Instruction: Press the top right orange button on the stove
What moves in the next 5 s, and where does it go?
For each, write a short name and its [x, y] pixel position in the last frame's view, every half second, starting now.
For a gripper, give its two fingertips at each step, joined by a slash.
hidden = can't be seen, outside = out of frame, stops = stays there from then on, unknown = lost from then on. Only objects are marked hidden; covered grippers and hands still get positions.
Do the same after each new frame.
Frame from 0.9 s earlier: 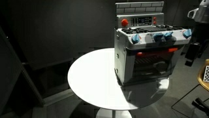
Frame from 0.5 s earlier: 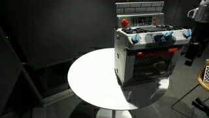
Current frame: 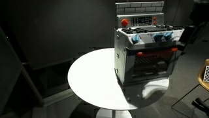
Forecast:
robot gripper: [180, 50]/[191, 43] [174, 27]/[186, 21] [169, 22]/[182, 16] [165, 18]/[177, 12] [162, 18]/[174, 12] [159, 18]/[172, 14] [157, 19]/[169, 14] [156, 18]/[169, 14] [155, 18]/[168, 14] [158, 19]/[171, 16] [170, 24]/[182, 19]

